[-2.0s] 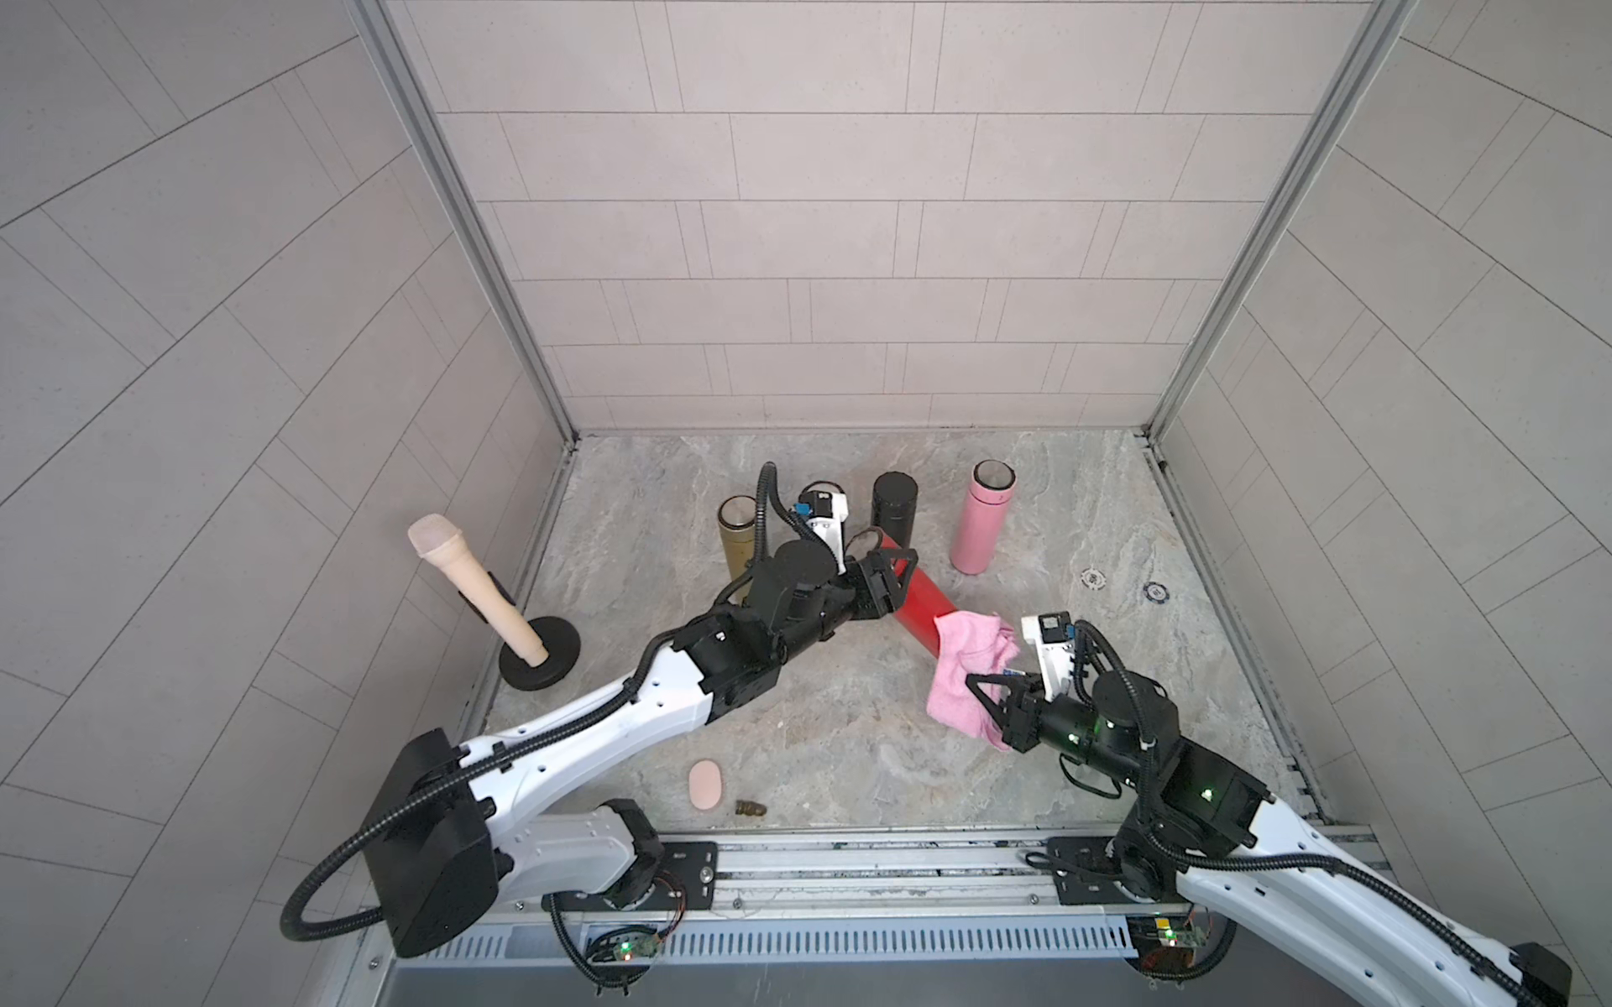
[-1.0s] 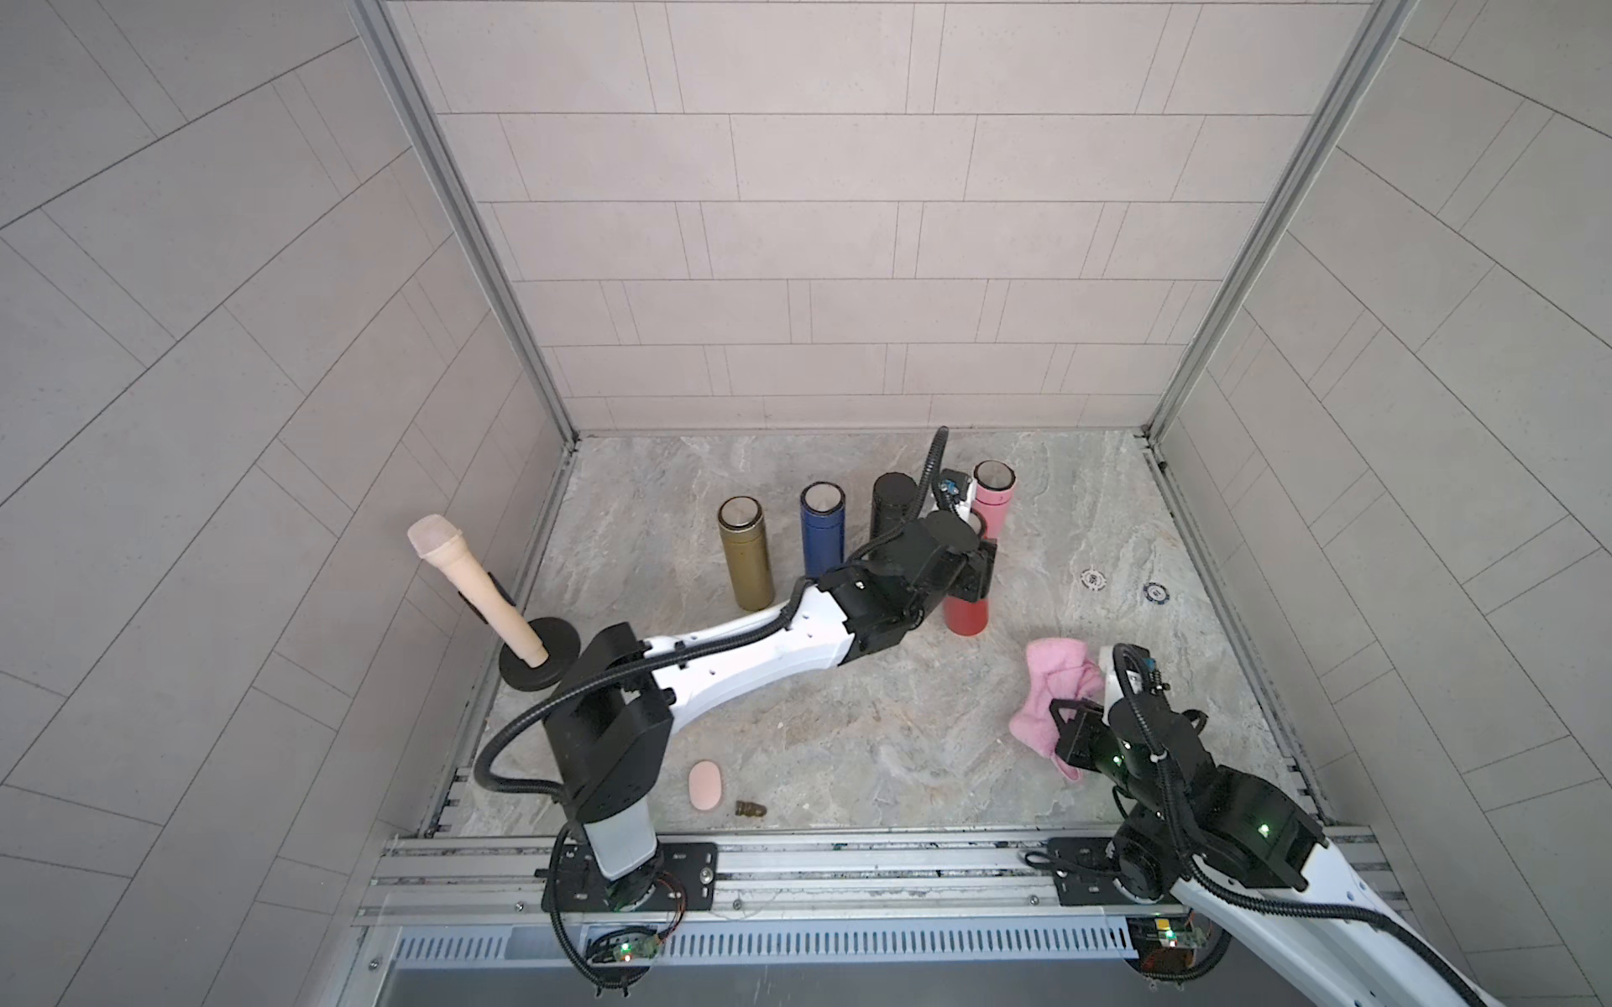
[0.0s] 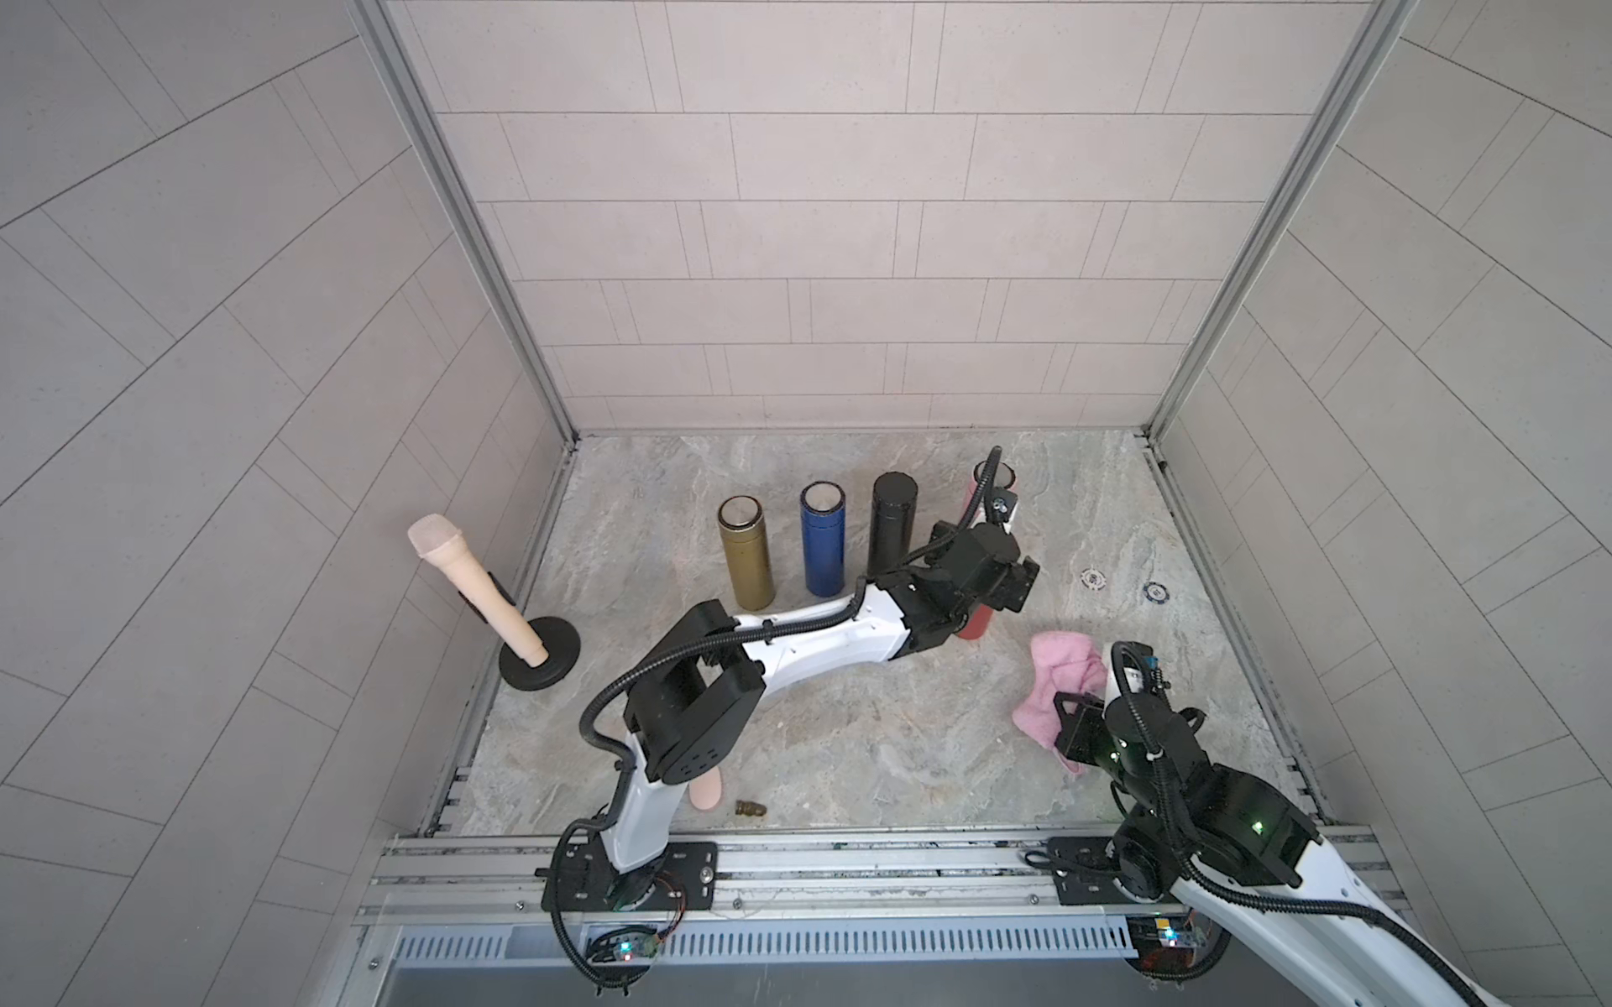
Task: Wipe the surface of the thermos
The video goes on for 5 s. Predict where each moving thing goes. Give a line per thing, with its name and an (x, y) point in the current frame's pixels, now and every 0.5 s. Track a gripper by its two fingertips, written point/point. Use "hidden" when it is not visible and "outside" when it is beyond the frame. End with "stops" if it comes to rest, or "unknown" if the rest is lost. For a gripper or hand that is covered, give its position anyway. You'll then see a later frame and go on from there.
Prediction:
black thermos: (892, 529) (892, 529) (892, 529) (892, 529) (892, 529) (894, 533) (905, 568) (909, 638) (893, 658) (864, 650) (866, 673)
pink cloth: (1060, 697) (1055, 697) (1045, 702) (1045, 702) (1045, 702) (1045, 698) (1028, 695) (961, 715) (913, 724) (916, 685) (922, 706)
left gripper: (955, 551)/(1033, 571) (952, 539)/(1028, 556) (856, 493)/(942, 501) (859, 506)/(937, 514) (864, 514)/(937, 524) (874, 514)/(923, 522) (886, 548)/(931, 552) (889, 629)/(932, 622) (873, 651)/(918, 645) (843, 643)/(889, 640) (846, 680)/(891, 665)
right gripper: (1053, 700)/(1060, 692) (1048, 700)/(1055, 692) (1038, 705)/(1045, 697) (1038, 705)/(1045, 697) (1038, 705)/(1045, 697) (1037, 700)/(1045, 693) (1020, 699)/(1027, 691) (952, 721)/(957, 713) (900, 722)/(905, 715) (901, 692)/(906, 684) (904, 711)/(909, 703)

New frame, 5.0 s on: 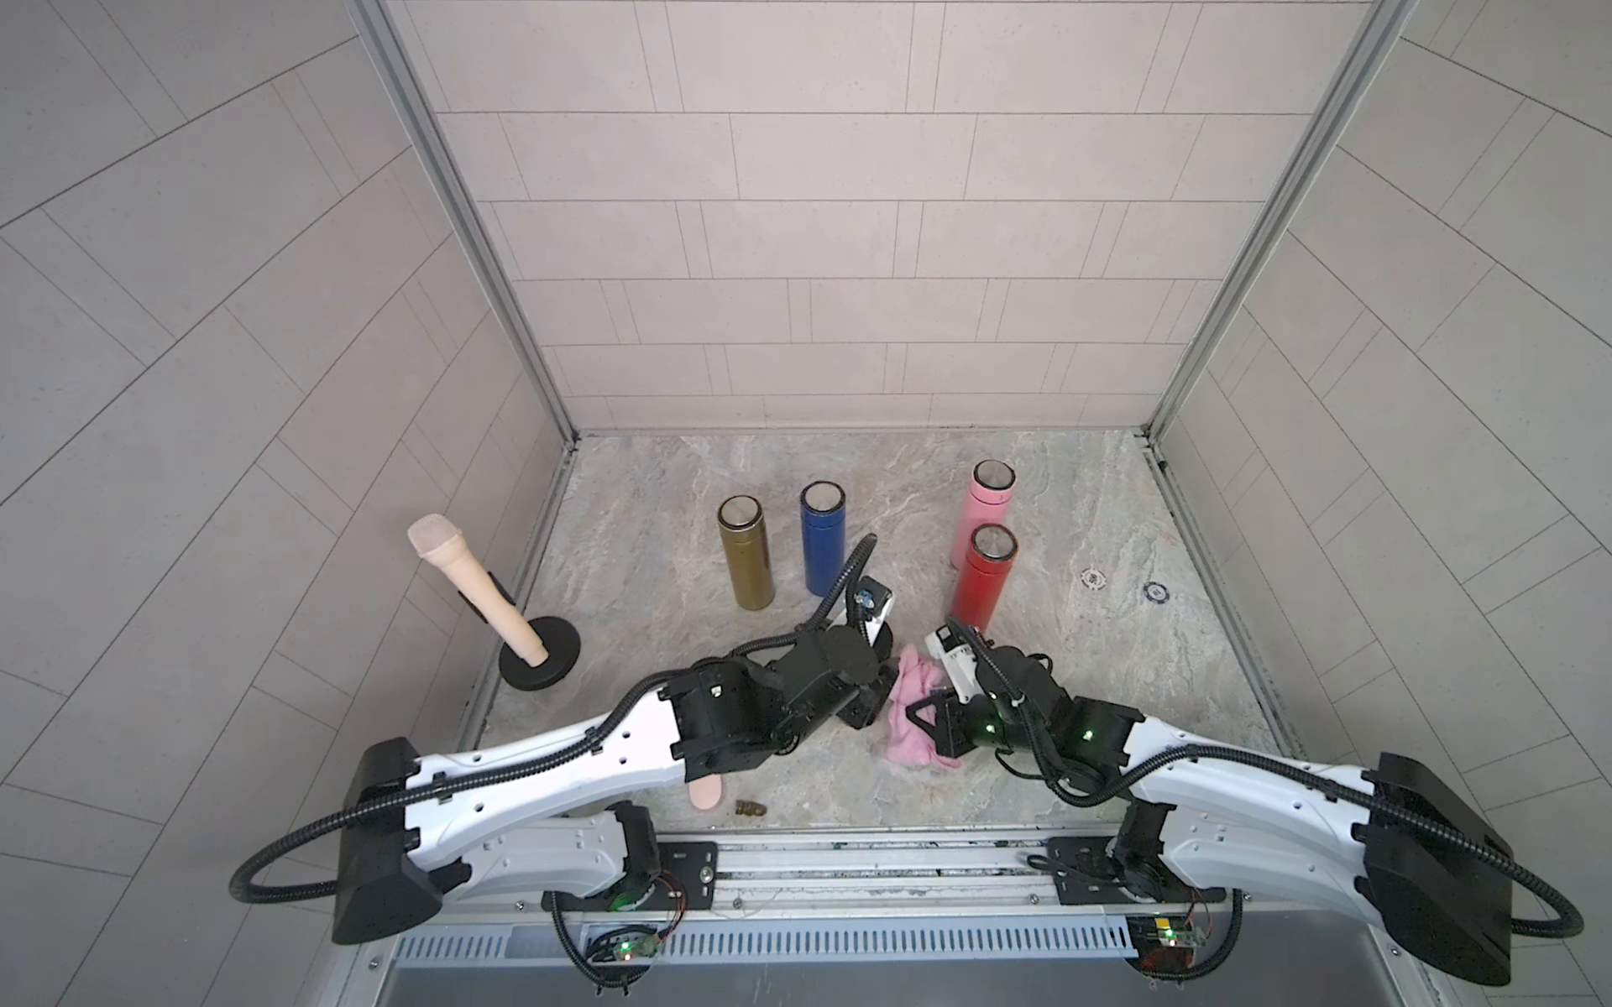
black thermos: (866, 675) (865, 682) (866, 683) (865, 690) (862, 683) (853, 658) (850, 647) (854, 644) (864, 656) (875, 687) (879, 689)
pink cloth: (922, 707) (907, 707) (913, 703) (921, 717) (920, 715) (873, 706) (870, 703) (877, 699) (916, 691) (932, 662) (934, 678)
left gripper: (846, 682)/(892, 667) (844, 701)/(887, 673) (846, 701)/(890, 673) (845, 708)/(890, 680) (842, 701)/(885, 673) (832, 654)/(875, 642) (829, 636)/(872, 626) (834, 630)/(877, 622) (844, 647)/(888, 639) (854, 692)/(898, 668) (856, 698)/(901, 673)
right gripper: (904, 712)/(909, 705) (887, 712)/(892, 704) (896, 709)/(901, 702) (903, 727)/(908, 720) (909, 725)/(914, 718) (861, 710)/(866, 702) (859, 706)/(864, 698) (868, 700)/(875, 692) (904, 696)/(911, 688) (911, 668)/(916, 661) (909, 683)/(914, 675)

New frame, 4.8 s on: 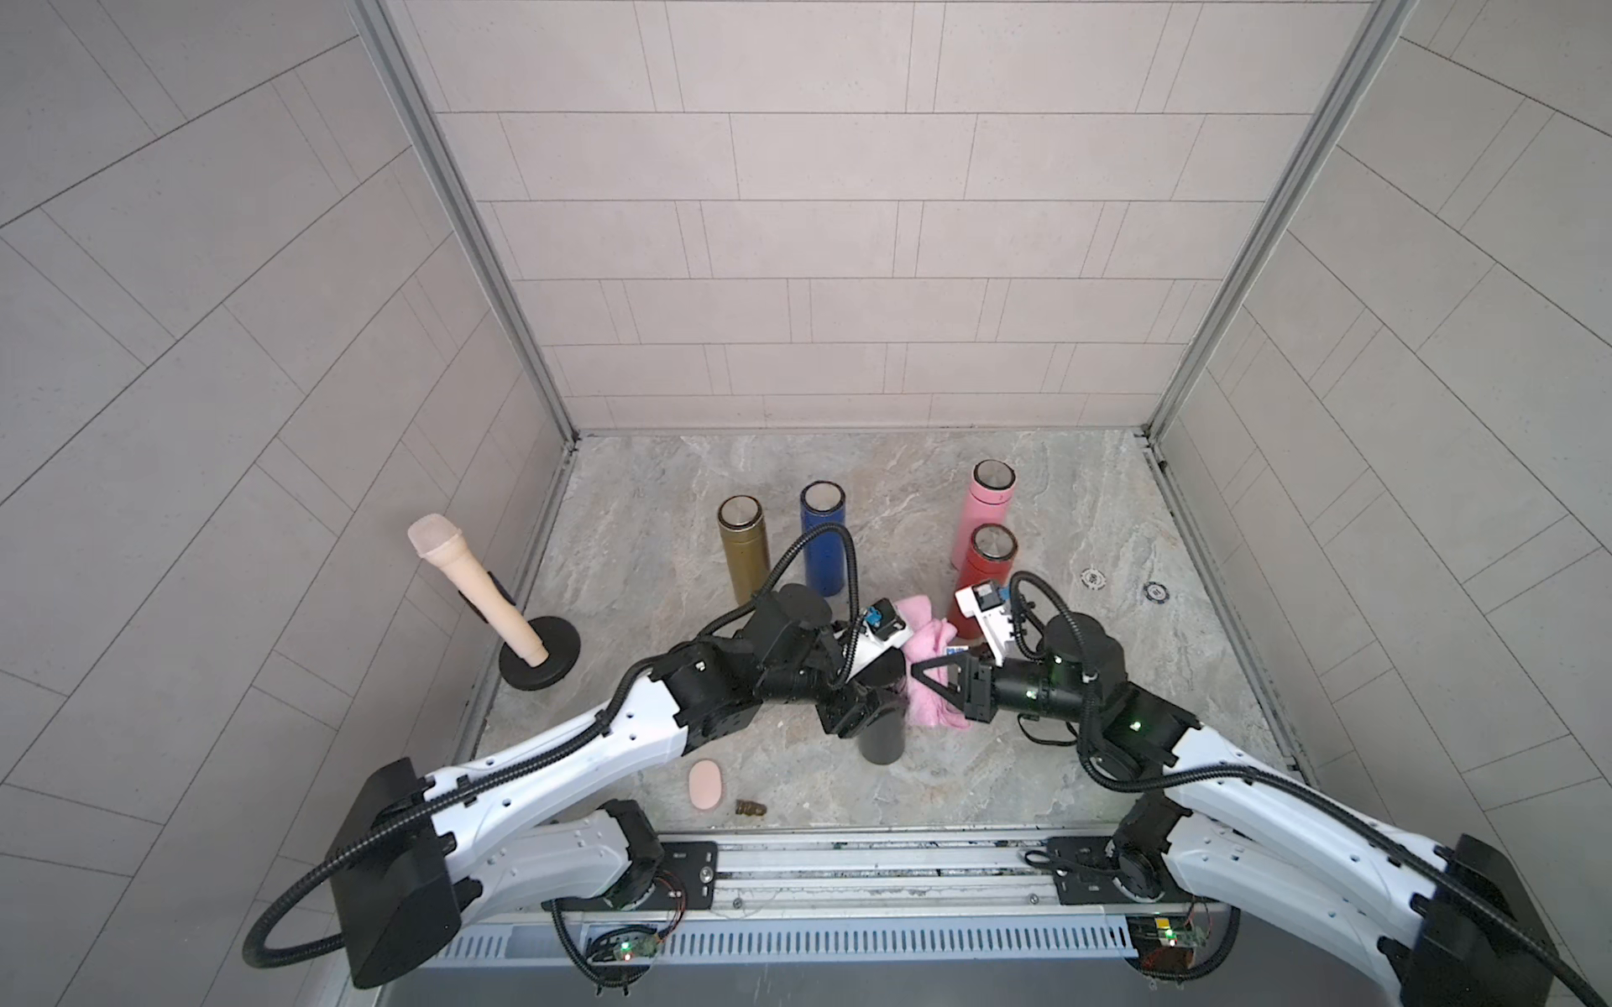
black thermos: (879, 697) (879, 680) (866, 644) (868, 643) (884, 648) (909, 684) (916, 701) (910, 696) (905, 692) (885, 650) (873, 629)
pink cloth: (934, 665) (934, 692) (934, 712) (902, 691) (924, 696) (956, 690) (963, 684) (964, 691) (962, 658) (945, 676) (906, 699)
left gripper: (856, 705)/(902, 680) (856, 690)/(899, 665) (846, 642)/(889, 629) (848, 633)/(893, 624) (864, 638)/(908, 628) (886, 685)/(932, 667) (891, 710)/(939, 688) (887, 707)/(933, 684) (884, 705)/(929, 682) (864, 649)/(908, 637) (853, 616)/(897, 608)
right gripper: (909, 672)/(914, 665) (909, 695)/(914, 687) (917, 723)/(922, 715) (886, 696)/(891, 688) (907, 700)/(912, 692) (937, 695)/(942, 686) (943, 688)/(948, 679) (946, 694)/(951, 686) (946, 665)/(951, 657) (929, 686)/(934, 679) (888, 701)/(893, 694)

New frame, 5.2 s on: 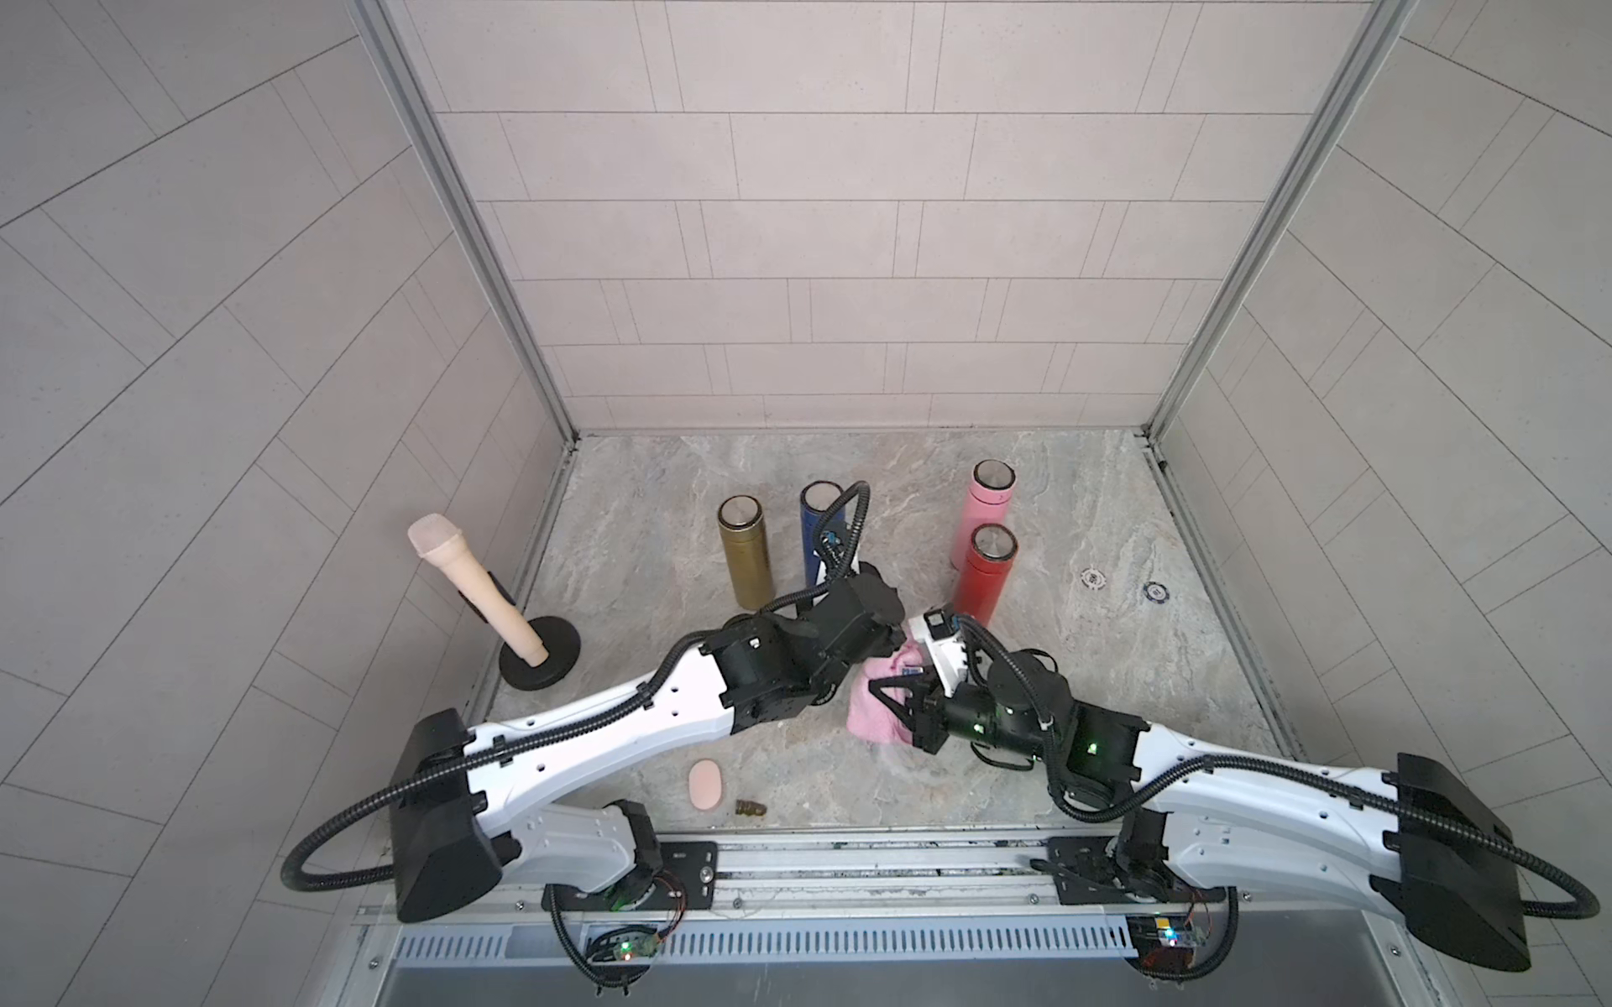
black thermos: (874, 634) (880, 633) (891, 651) (899, 685) (901, 695) (890, 671) (874, 658) (871, 654) stops
pink cloth: (887, 690) (907, 694) (946, 675) (942, 640) (941, 634) (946, 653) (952, 625) (952, 619) (944, 597) (922, 579) (902, 585)
left gripper: (854, 619)/(899, 609) (859, 621)/(905, 608) (868, 644)/(913, 626) (875, 682)/(920, 660) (876, 697)/(921, 672) (868, 680)/(911, 655) (855, 676)/(897, 648) (854, 675)/(895, 649) (854, 670)/(897, 645) (851, 663)/(894, 639) (847, 658)/(890, 635)
right gripper: (866, 687)/(871, 680) (888, 692)/(893, 684) (931, 679)/(936, 671) (925, 648)/(930, 640) (923, 642)/(928, 634) (928, 658)/(933, 651) (940, 632)/(945, 624) (940, 623)/(946, 615) (930, 598)/(935, 591) (910, 581)/(915, 572) (894, 589)/(899, 580)

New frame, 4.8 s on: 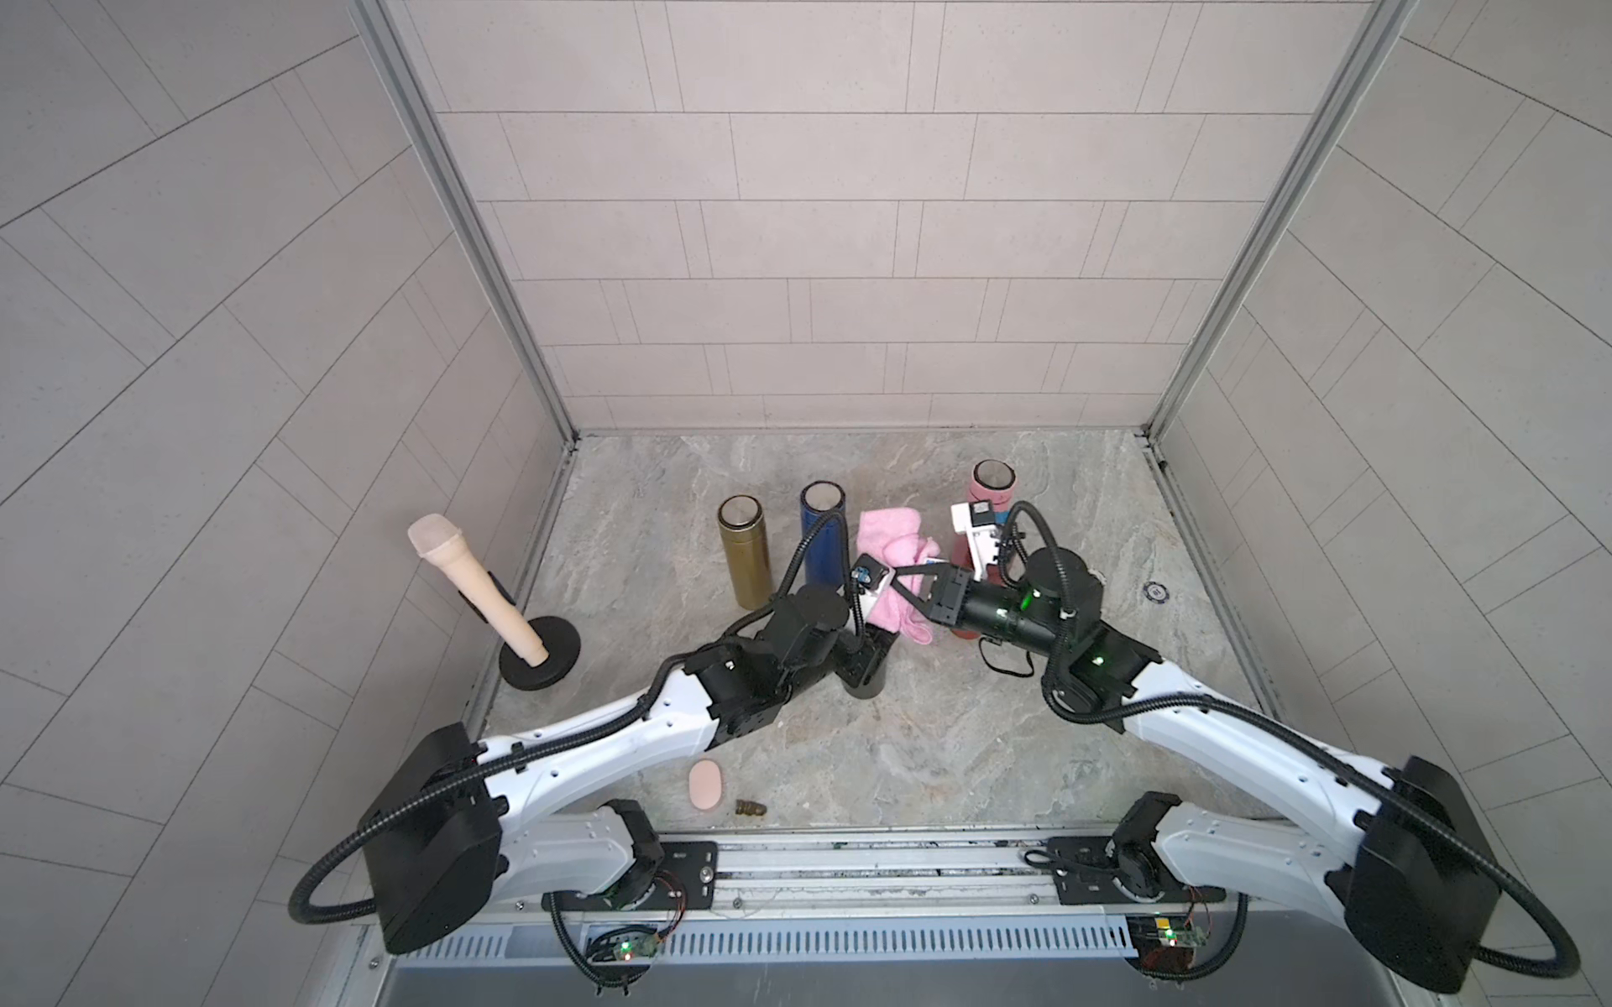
black thermos: (866, 644) (869, 647) (871, 647) (873, 642) (872, 656) (870, 629) (875, 622) (883, 624) (885, 620) (880, 614) (879, 592)
pink cloth: (897, 574) (909, 602) (912, 613) (884, 577) (919, 610) (968, 678) (972, 690) (966, 680) (959, 681) (971, 676) (1015, 649)
left gripper: (846, 657)/(889, 634) (848, 658)/(891, 636) (849, 658)/(891, 635) (851, 649)/(893, 626) (851, 661)/(894, 638) (843, 626)/(886, 602) (843, 613)/(880, 584) (845, 612)/(878, 579) (842, 610)/(873, 574) (838, 606)/(871, 572) (850, 577)/(891, 561)
right gripper: (889, 579)/(894, 569) (902, 604)/(907, 596) (904, 616)/(909, 609) (874, 591)/(879, 583) (910, 617)/(915, 610) (956, 685)/(963, 677) (961, 695)/(967, 687) (957, 687)/(962, 680) (951, 691)/(956, 683) (963, 686)/(968, 678) (1007, 658)/(1013, 651)

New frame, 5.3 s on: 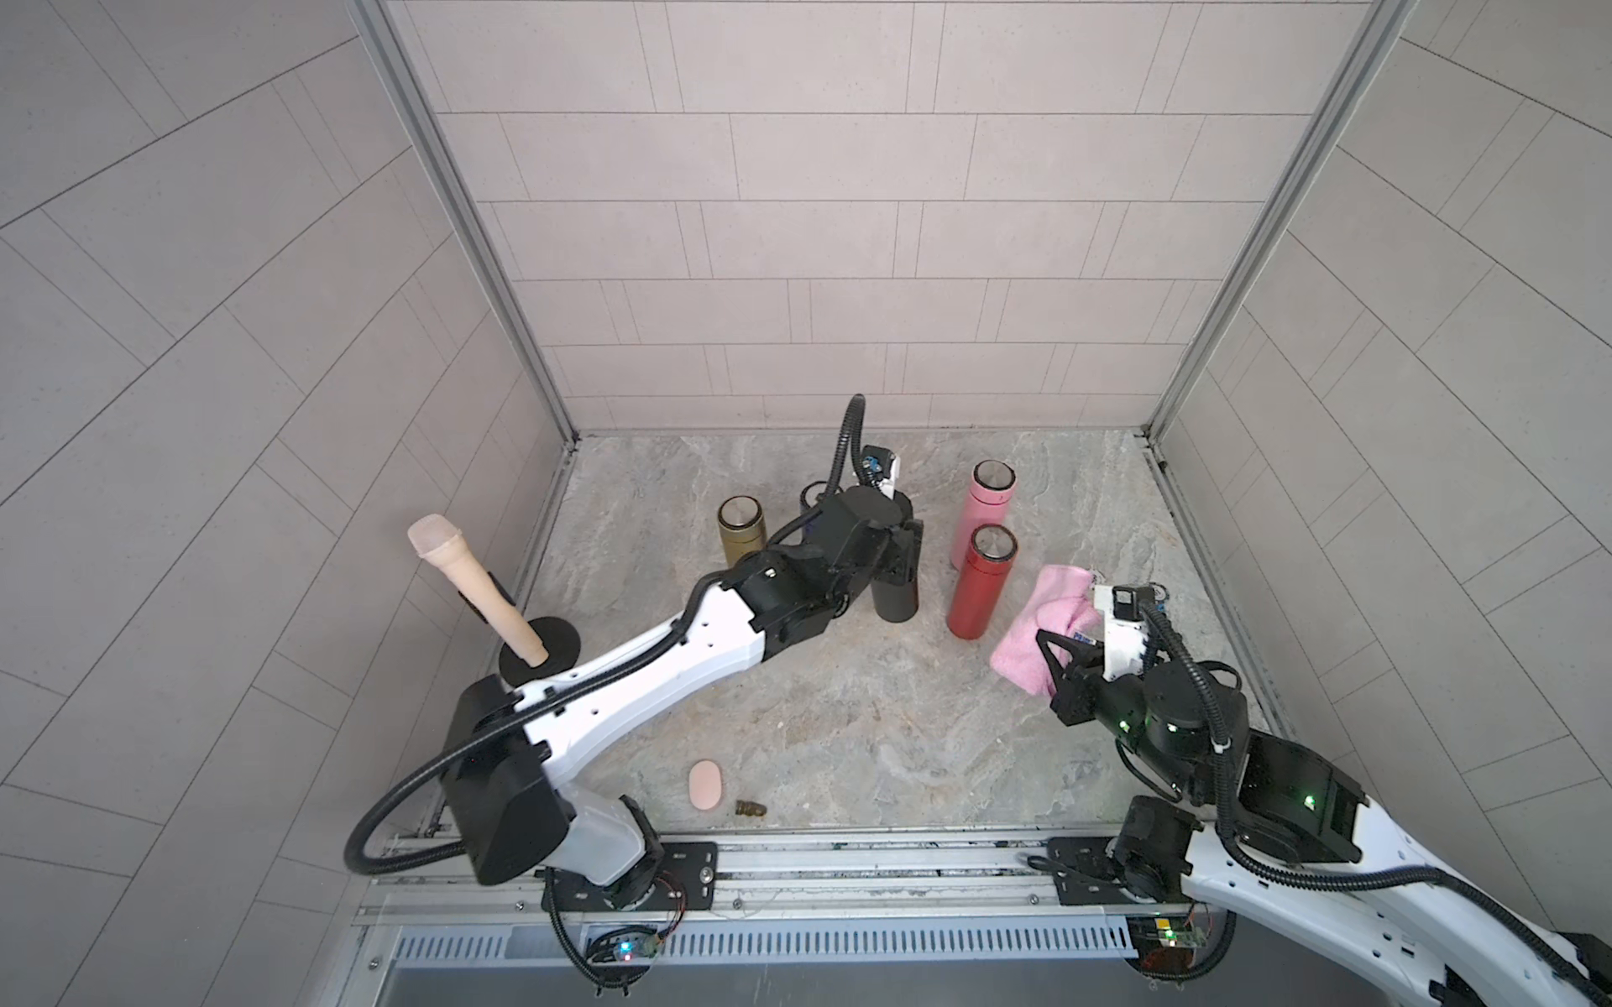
black thermos: (894, 559) (905, 542) (909, 535) stops
blue thermos: (824, 539) (824, 539) (824, 539) (824, 539) (824, 539) (824, 539) (824, 539) (826, 558) (829, 589) (861, 667) hidden
pink cloth: (1045, 632) (1070, 630) (1073, 631) (1064, 631) (1044, 628) (1035, 627) (1032, 628) (1005, 644) (962, 670) (940, 720) (874, 707)
left gripper: (871, 536)/(917, 539) (886, 519)/(932, 526) (889, 515)/(943, 524) (866, 508)/(932, 517) (797, 492)/(877, 497) (788, 504)/(868, 510) (795, 516)/(866, 524) (799, 535)/(857, 537) (801, 566)/(846, 559) (829, 649)/(869, 624) (841, 655)/(884, 642)
right gripper: (1035, 637)/(1043, 629) (1058, 633)/(1066, 625) (1060, 635)/(1068, 627) (1051, 636)/(1059, 628) (1032, 633)/(1039, 625) (1023, 632)/(1030, 624) (1020, 632)/(1028, 624) (995, 650)/(1002, 642) (952, 680)/(960, 672) (924, 727)/(932, 720) (859, 695)/(867, 687)

